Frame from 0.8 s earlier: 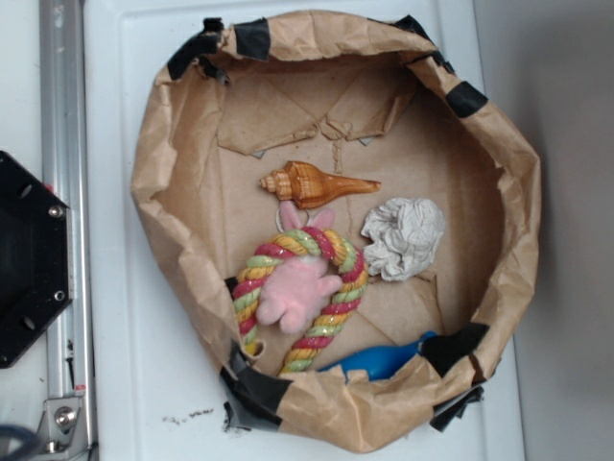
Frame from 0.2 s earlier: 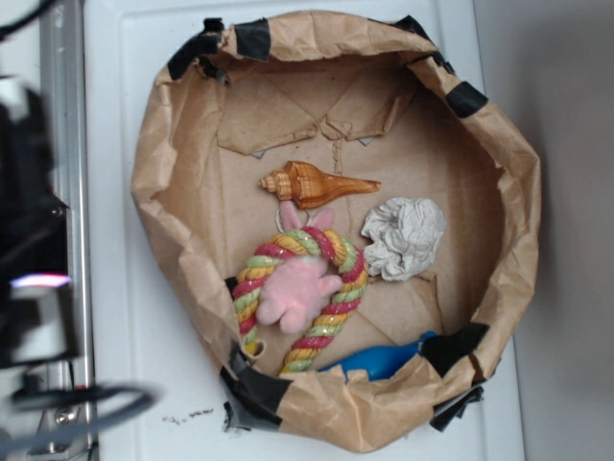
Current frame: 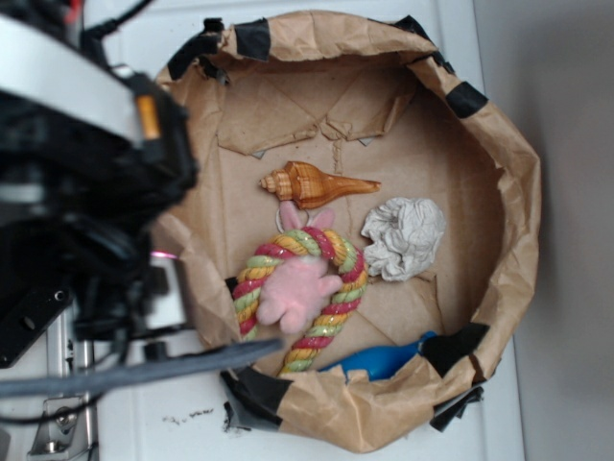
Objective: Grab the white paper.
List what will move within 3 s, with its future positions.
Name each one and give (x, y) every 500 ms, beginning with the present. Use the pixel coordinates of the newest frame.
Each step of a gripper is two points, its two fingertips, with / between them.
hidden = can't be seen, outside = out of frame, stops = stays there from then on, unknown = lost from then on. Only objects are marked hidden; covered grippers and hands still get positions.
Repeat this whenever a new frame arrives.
crumpled white paper: (403, 239) (403, 239) (403, 233) hidden hidden hidden (345, 203)
black robot gripper: (110, 134)/(101, 259) (294, 150)/(297, 263) (376, 170)/(381, 269) (396, 191)/(399, 244) (389, 193)/(392, 234) (369, 188)/(373, 236) (347, 176)/(351, 231)

